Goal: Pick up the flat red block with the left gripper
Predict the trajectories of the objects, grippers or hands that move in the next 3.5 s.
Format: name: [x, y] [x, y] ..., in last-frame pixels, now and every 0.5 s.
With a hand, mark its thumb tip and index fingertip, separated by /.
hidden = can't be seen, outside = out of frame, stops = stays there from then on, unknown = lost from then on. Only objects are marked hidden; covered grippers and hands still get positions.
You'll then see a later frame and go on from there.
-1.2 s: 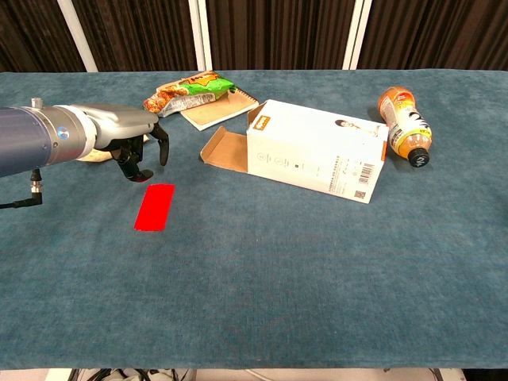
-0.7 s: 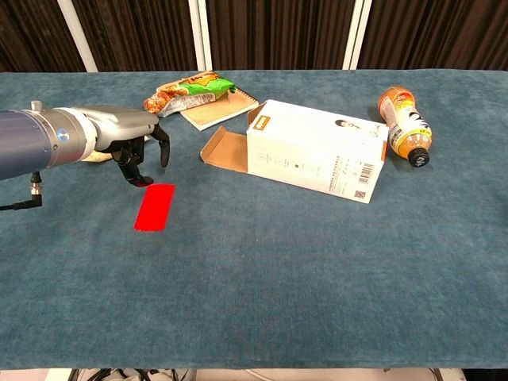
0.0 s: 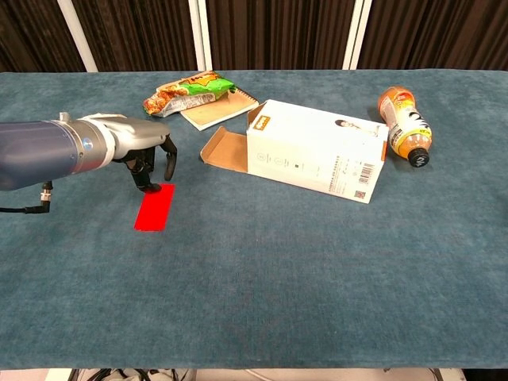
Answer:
flat red strip: [155, 207] [155, 207] [155, 207] [155, 207] [154, 206] [154, 206] [151, 201] [157, 83]
five-fingered robot hand: [159, 187]/[167, 179] [164, 190]/[173, 182] [165, 193]/[172, 184] [163, 194]/[169, 185] [161, 190]/[166, 183] [160, 187]/[164, 184] [153, 176]/[157, 174] [133, 49]/[137, 44]

